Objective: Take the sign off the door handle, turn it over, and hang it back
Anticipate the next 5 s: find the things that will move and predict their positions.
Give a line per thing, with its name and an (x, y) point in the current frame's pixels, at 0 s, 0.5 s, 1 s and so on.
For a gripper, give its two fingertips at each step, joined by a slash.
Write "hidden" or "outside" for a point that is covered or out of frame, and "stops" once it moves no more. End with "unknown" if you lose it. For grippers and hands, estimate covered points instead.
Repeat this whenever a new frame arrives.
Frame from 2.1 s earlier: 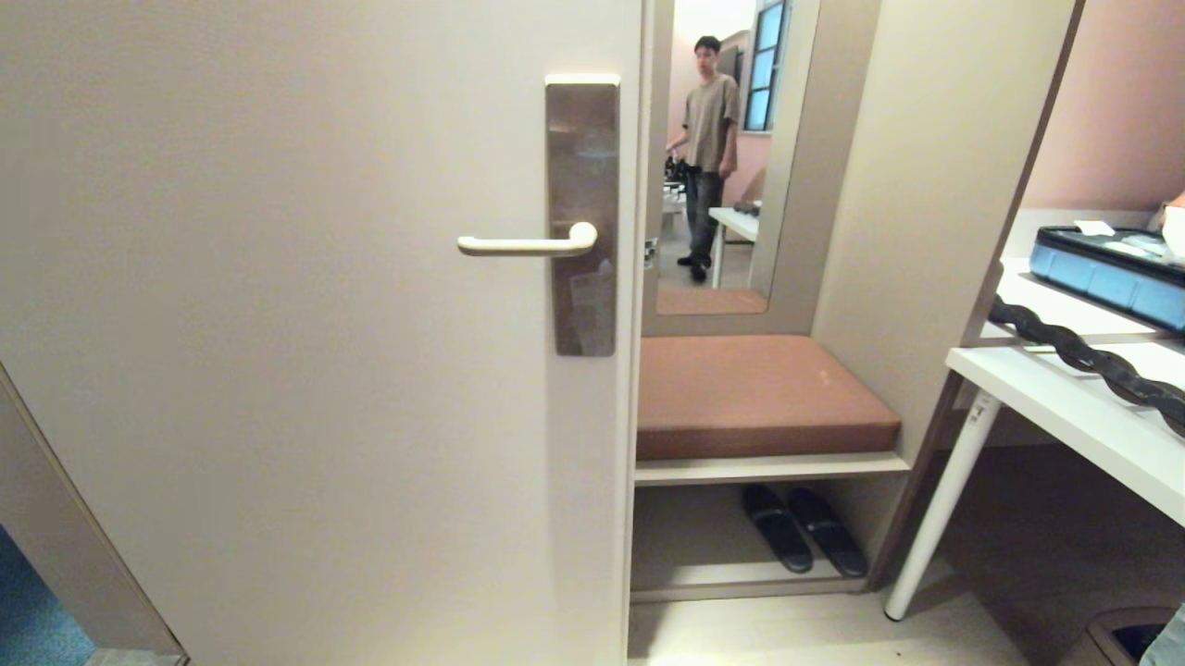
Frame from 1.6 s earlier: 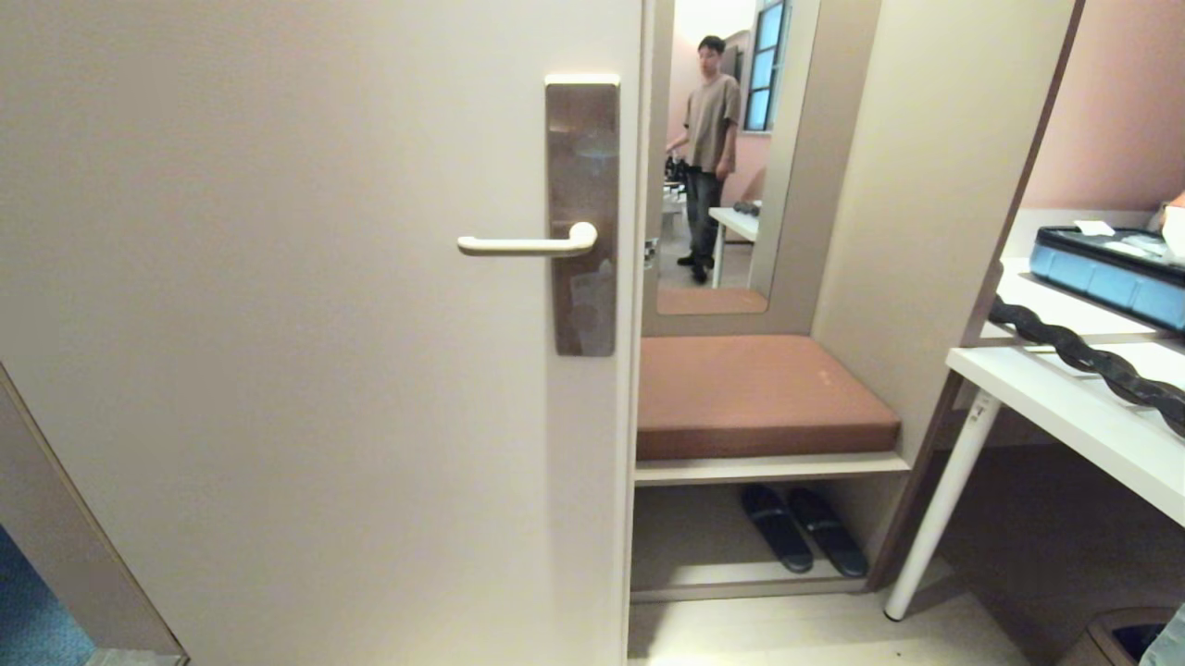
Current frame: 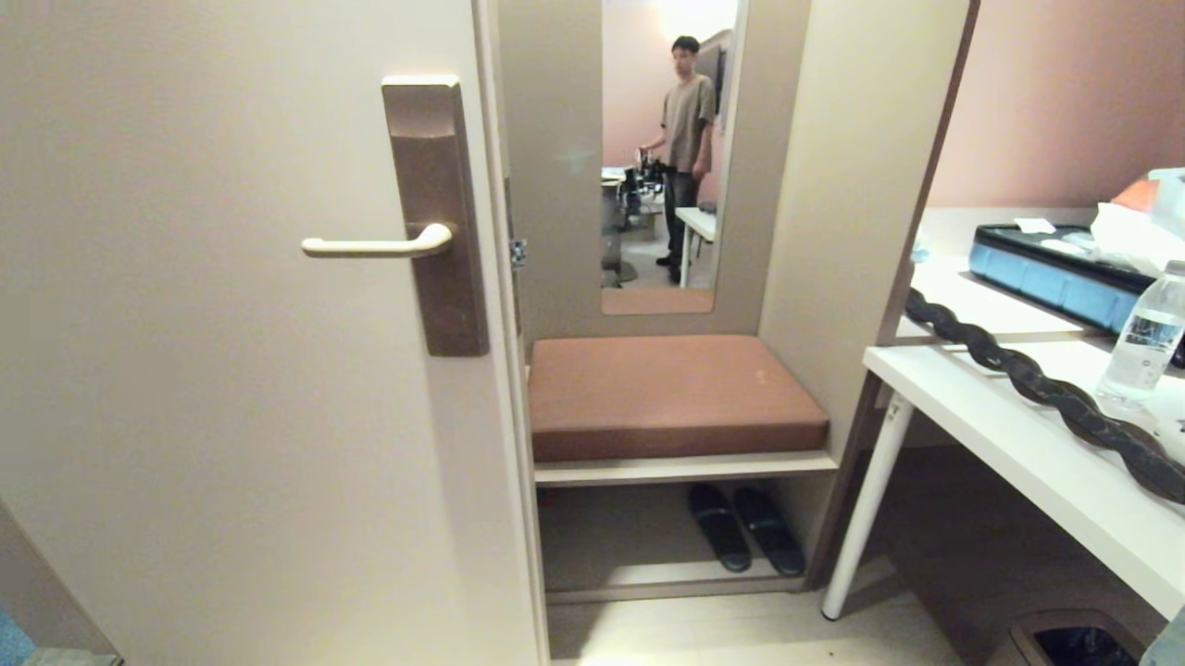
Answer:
blue-grey door hanger sign: (1172, 646) (1172, 646) (1172, 646) (1172, 646) (1172, 646) (1172, 646) (1172, 646) (1172, 646) (1162, 466) (1095, 275) (973, 252)
robot's left gripper: outside outside outside outside outside outside outside outside (166, 423)/(168, 424) (323, 420)/(324, 421) (470, 414)/(472, 415)
robot's right gripper: outside outside outside outside outside outside outside outside outside (1066, 287)/(1067, 286) (948, 270)/(949, 269)

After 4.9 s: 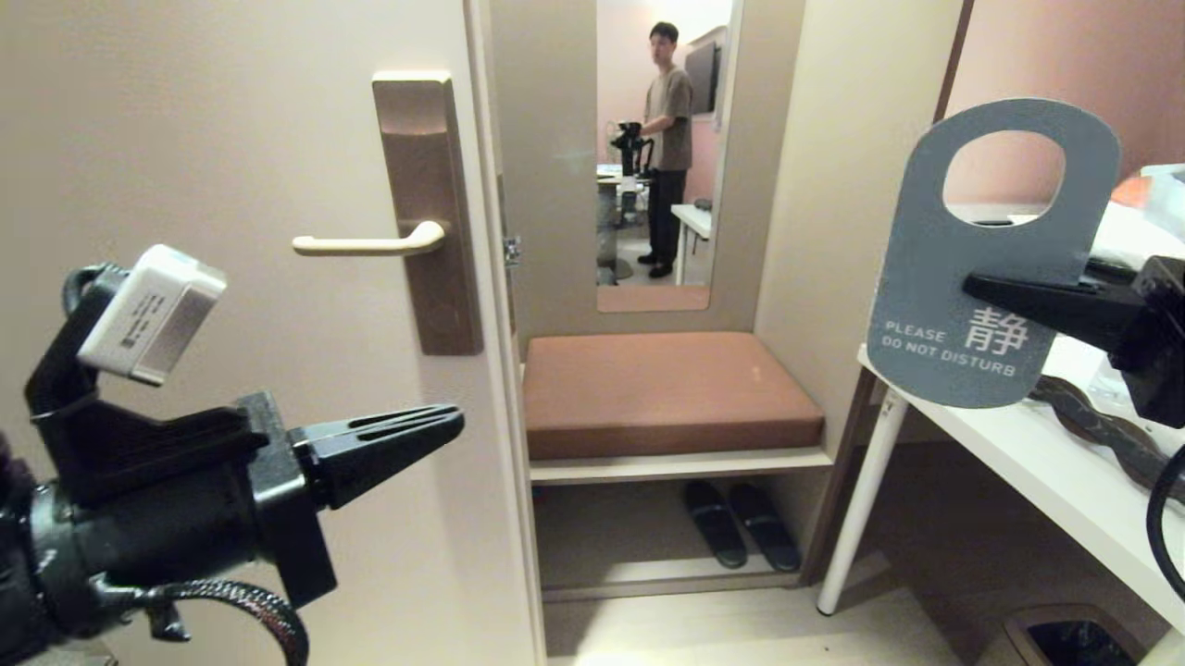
blue-grey door hanger sign: (991, 253) (859, 240) (824, 246) (809, 292) (804, 326) (799, 328) (791, 331) (771, 337) (762, 305) (753, 358) (752, 370)
robot's left gripper: (448, 414)/(450, 416) (540, 401)/(542, 402) (586, 389)/(587, 390) (606, 391)/(607, 392) (589, 390)/(620, 408) (589, 374)/(647, 412) (621, 393)/(698, 450) (668, 404)/(764, 488) (677, 412)/(778, 504) (686, 409)/(791, 506) (719, 435)/(835, 564)
robot's right gripper: (966, 274)/(966, 273) (836, 266)/(836, 264) (802, 279)/(802, 277) (787, 311)/(787, 309) (789, 350)/(788, 348) (784, 356)/(784, 354) (776, 359)/(776, 358) (757, 375)/(757, 372) (746, 343)/(745, 341) (741, 393)/(740, 391) (739, 405)/(738, 402)

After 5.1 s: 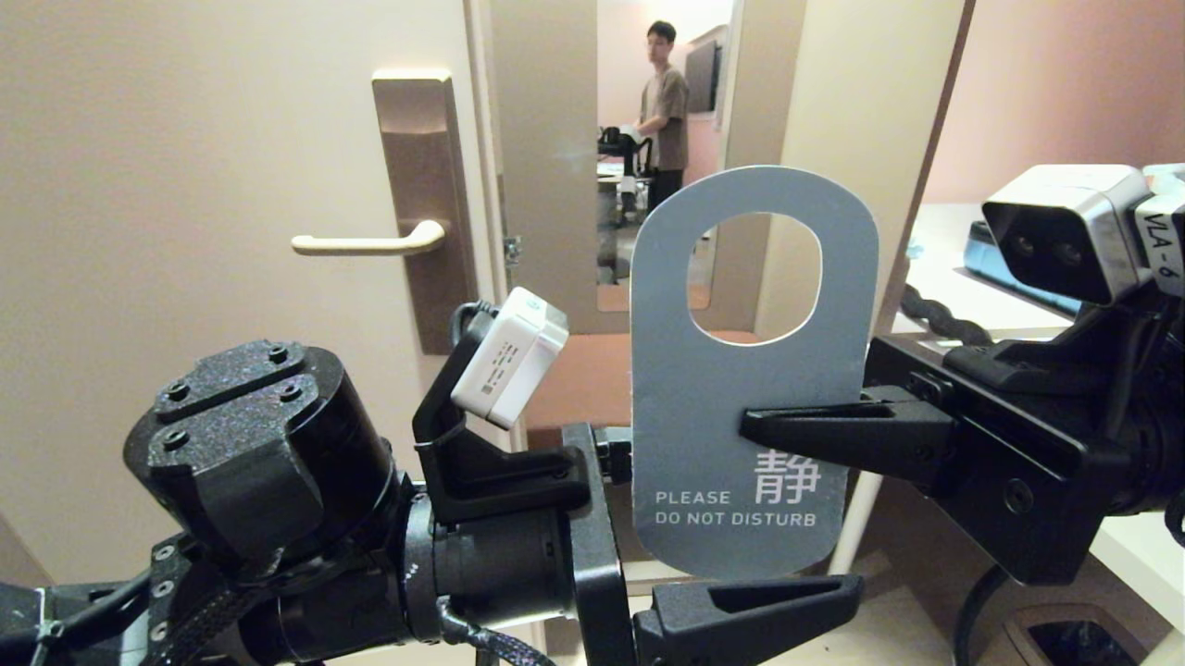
blue-grey door hanger sign: (752, 374) (753, 379) (755, 382) (757, 384) (753, 387) (728, 383) (665, 366) (625, 352) (594, 334) (573, 328) (562, 321)
robot's left gripper: (725, 440)/(844, 574) (737, 440)/(859, 578) (770, 481)/(799, 513) (782, 493)/(786, 497) (781, 493)/(785, 497) (778, 492)/(781, 496) (710, 458)/(713, 461) (672, 443)/(675, 445) (647, 421)/(650, 423) (626, 414)/(628, 416) (623, 411)/(625, 413)
robot's right gripper: (739, 408)/(738, 406) (741, 415)/(739, 412) (742, 417)/(740, 415) (743, 421)/(741, 419) (760, 439)/(746, 415) (788, 484)/(736, 390) (833, 493)/(772, 380) (880, 465)/(844, 407) (900, 420)/(900, 419) (979, 496)/(980, 495) (1066, 504)/(1068, 503)

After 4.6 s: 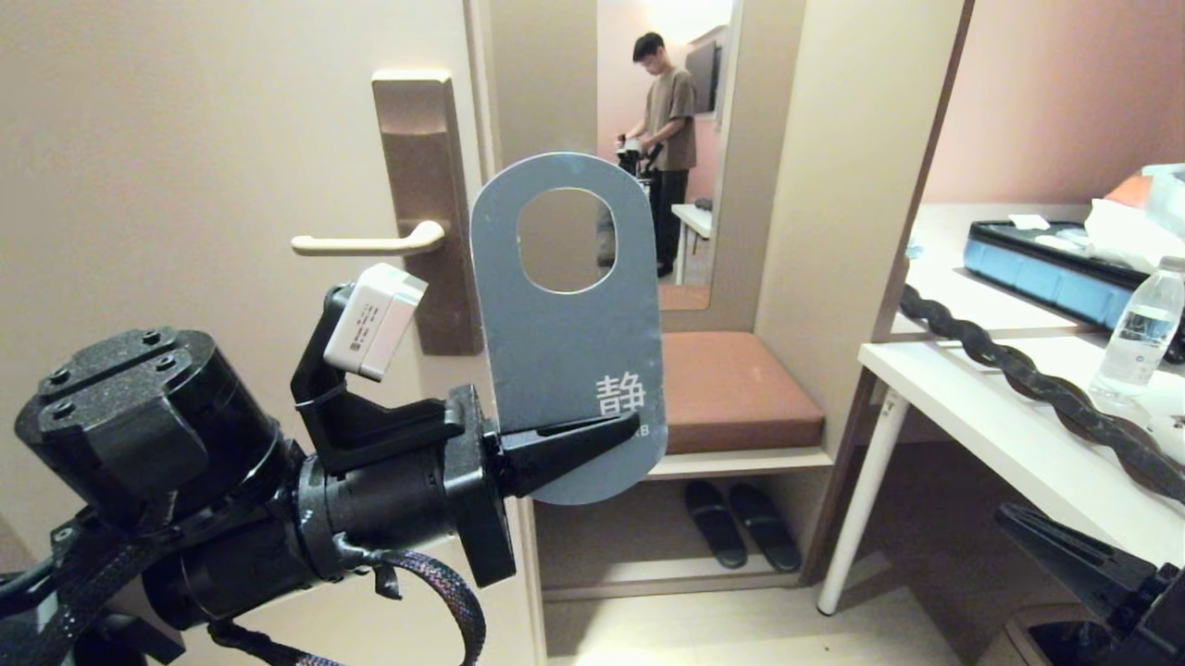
blue-grey door hanger sign: (568, 327) (561, 320) (556, 331) (554, 349) (555, 355) (558, 356) (542, 346) (468, 302) (340, 269) (263, 279) (255, 304)
robot's left gripper: (625, 414)/(628, 416) (623, 407)/(625, 409) (616, 426)/(618, 428) (615, 434)/(617, 437) (616, 440)/(618, 443) (616, 440)/(618, 443) (600, 421)/(602, 424) (514, 363)/(516, 364) (386, 305)/(388, 306) (304, 321)/(306, 321) (301, 357)/(304, 358)
robot's right gripper: (998, 502)/(1000, 501) (1081, 508)/(1084, 508) (1179, 605)/(1182, 604) outside outside stops

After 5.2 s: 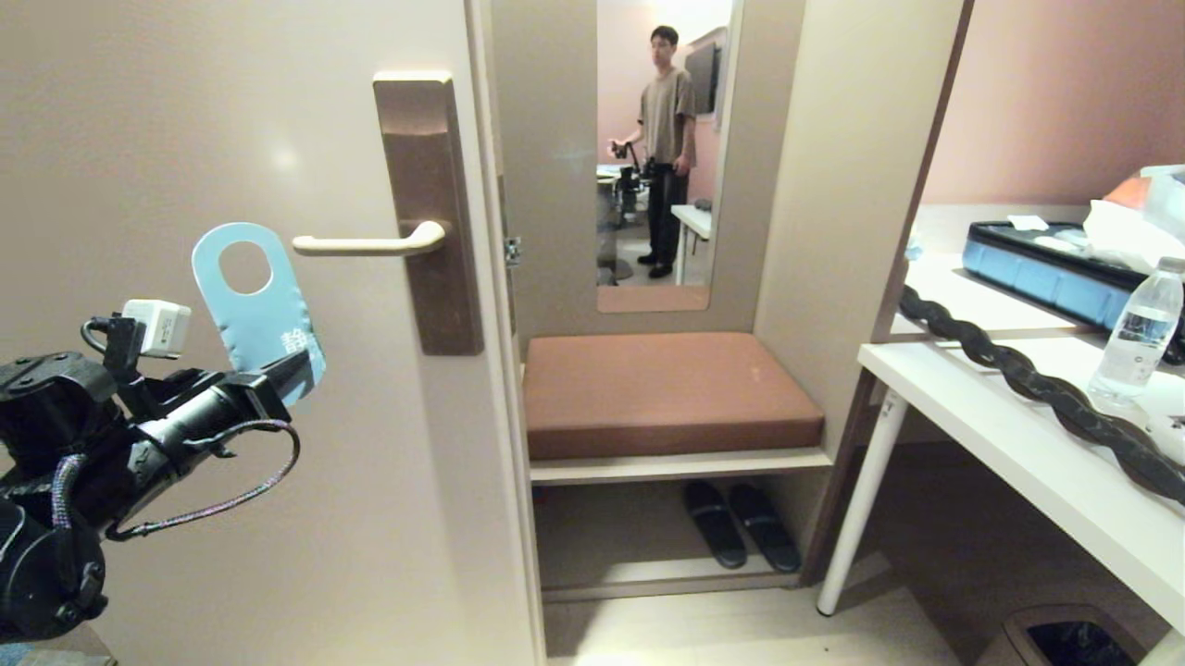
blue-grey door hanger sign: (259, 313) (268, 305) (278, 291) (292, 273) (315, 274) (340, 284) (355, 290) (391, 291) (398, 302) (393, 303) (389, 304)
robot's left gripper: (303, 355)/(305, 355) (312, 346)/(314, 346) (318, 328)/(320, 328) (334, 312)/(336, 312) (365, 302)/(367, 303) (370, 326)/(372, 327) (388, 326)/(390, 326) (429, 328)/(431, 329) (439, 336)/(444, 338) (421, 352)/(463, 367) (376, 344)/(434, 360)

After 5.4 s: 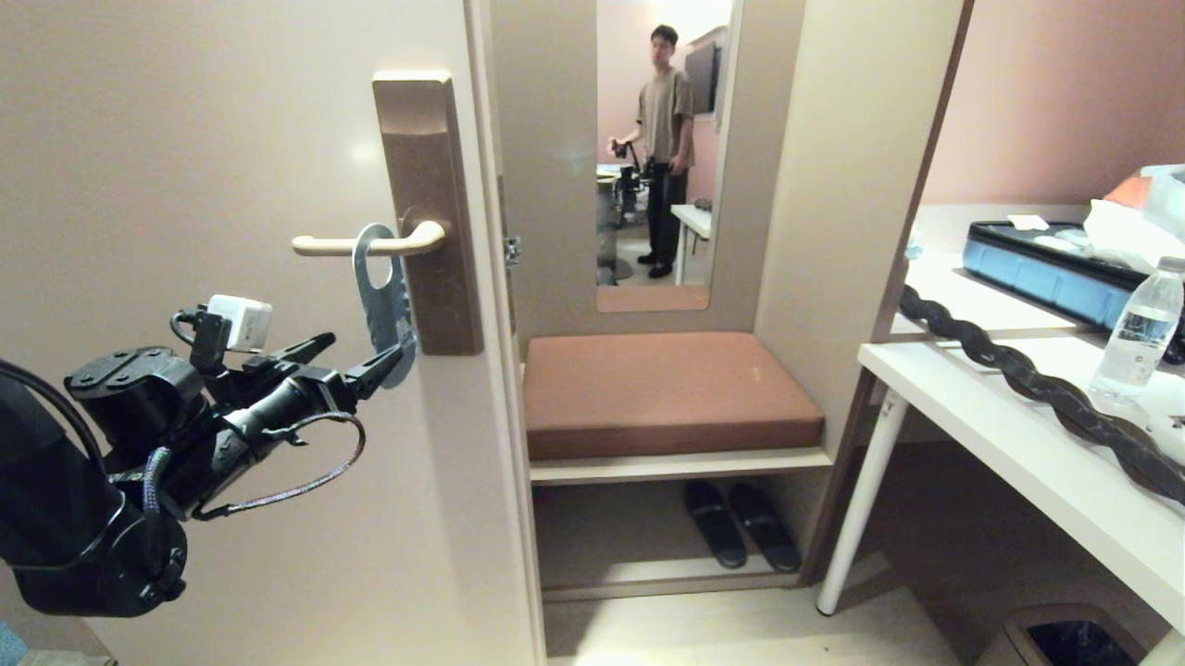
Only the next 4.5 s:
blue-grey door hanger sign: (385, 305) (385, 305) (385, 306) (385, 307) (385, 307) (385, 307) (387, 307) (395, 307) (422, 302) (426, 300)
robot's left gripper: (332, 339)/(398, 350) (321, 352)/(391, 363) (312, 363)/(384, 374) (329, 363)/(362, 368) (334, 350)/(335, 351) (367, 331)/(368, 332) (393, 336)/(394, 336) (404, 324)/(405, 324) (421, 319)/(422, 320) (440, 317)/(441, 317)

